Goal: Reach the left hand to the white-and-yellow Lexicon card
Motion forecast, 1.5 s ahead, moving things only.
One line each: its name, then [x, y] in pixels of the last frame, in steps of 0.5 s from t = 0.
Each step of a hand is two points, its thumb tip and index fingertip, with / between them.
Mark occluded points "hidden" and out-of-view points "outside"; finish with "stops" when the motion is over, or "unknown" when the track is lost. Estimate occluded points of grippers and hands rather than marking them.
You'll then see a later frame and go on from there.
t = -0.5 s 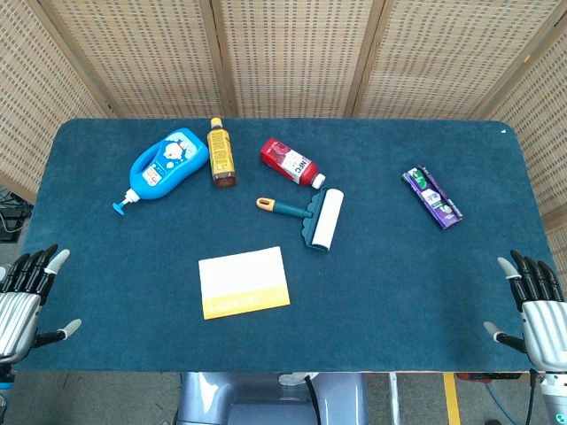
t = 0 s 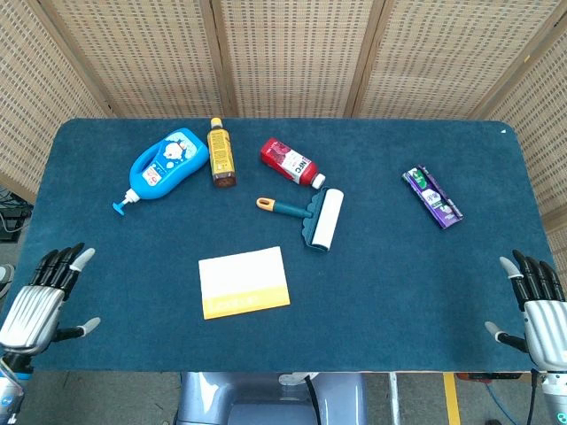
left hand: [99, 320]/[94, 250] [174, 303]/[203, 273] [204, 297]/[230, 274] [206, 300]/[232, 278]

